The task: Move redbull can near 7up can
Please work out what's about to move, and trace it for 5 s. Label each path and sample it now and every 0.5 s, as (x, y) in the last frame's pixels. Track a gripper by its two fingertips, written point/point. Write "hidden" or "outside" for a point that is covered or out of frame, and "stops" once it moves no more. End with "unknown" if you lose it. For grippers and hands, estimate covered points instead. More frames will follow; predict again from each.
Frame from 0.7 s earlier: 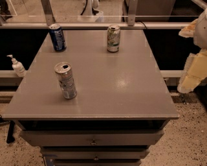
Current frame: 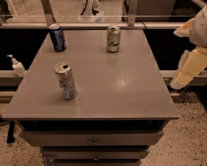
silver Red Bull can: (66, 81) (66, 81) (66, 81) (66, 81) (66, 81) (66, 81) (66, 82) (70, 79) (81, 70) (97, 60) (101, 60)
robot gripper: (173, 85)/(174, 32) (143, 83)/(147, 39) (115, 89)/(120, 46) (92, 98)/(97, 55) (74, 108)/(81, 64) (70, 101)/(77, 68) (66, 94)/(73, 72) (66, 87)/(73, 71) (77, 77)/(84, 62) (94, 67)/(100, 52) (97, 67)/(104, 52)

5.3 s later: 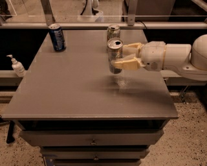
silver Red Bull can: (115, 56) (133, 48) (143, 41) (138, 41) (134, 41) (130, 41) (129, 40) (128, 40) stops
robot gripper: (112, 63)/(120, 49) (130, 54)/(138, 42) (139, 46)/(147, 35) (135, 45)/(142, 35) (131, 45)/(137, 35) (127, 44)/(133, 35) (125, 44)/(132, 35) (124, 44)/(131, 35) (123, 43)/(130, 35) (127, 51)/(141, 32) (137, 54)/(154, 31)

